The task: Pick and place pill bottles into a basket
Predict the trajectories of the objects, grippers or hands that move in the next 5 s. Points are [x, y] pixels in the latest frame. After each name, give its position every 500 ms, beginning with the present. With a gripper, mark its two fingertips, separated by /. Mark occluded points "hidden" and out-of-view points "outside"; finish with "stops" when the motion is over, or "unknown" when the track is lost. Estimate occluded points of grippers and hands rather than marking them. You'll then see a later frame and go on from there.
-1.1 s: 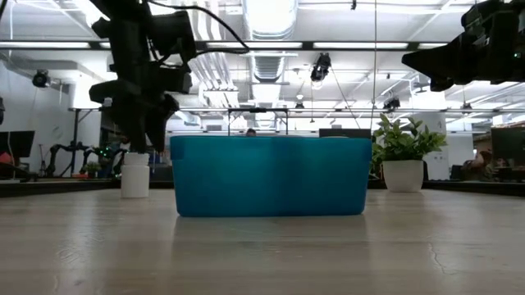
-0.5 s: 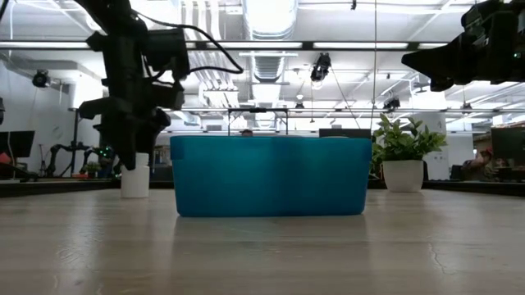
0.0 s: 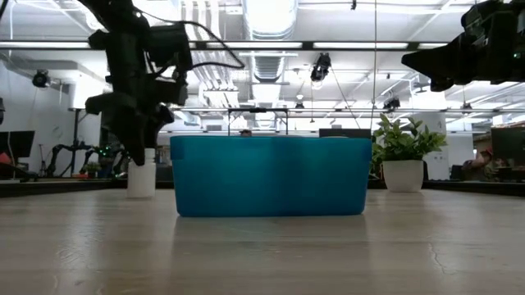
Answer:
white pill bottle: [142, 173] [166, 138] [185, 94] [198, 88] [209, 122] [213, 153] [219, 160] [228, 170] stops
robot's left gripper: [154, 161]/[147, 162] [178, 128]/[169, 126] [194, 78]/[181, 72] [214, 68]/[198, 61] [223, 105]/[206, 99] [225, 134]/[208, 130] [230, 134]/[205, 129] [235, 129]/[207, 124] [234, 50]/[209, 36] [208, 30]/[193, 22] [172, 36]/[162, 29]
robot's right gripper: [401, 60]/[401, 60] [400, 61]/[400, 61] [401, 61]/[401, 61] [401, 61]/[401, 61] [400, 63]/[400, 63] [400, 63]/[400, 63] [400, 63]/[400, 63] [400, 63]/[400, 63] [401, 61]/[401, 61] [407, 43]/[407, 43] [408, 42]/[408, 42]

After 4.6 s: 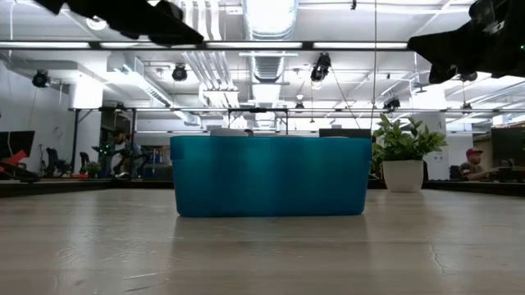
robot's left gripper: [200, 31]/[185, 22] [167, 35]/[157, 28] [135, 29]/[123, 19] [124, 29]/[112, 19] [117, 41]/[117, 41] [117, 75]/[117, 75] [119, 82]/[119, 82] [121, 88]/[120, 87] [122, 92]/[121, 92] [122, 97]/[122, 97] [122, 97]/[122, 97]

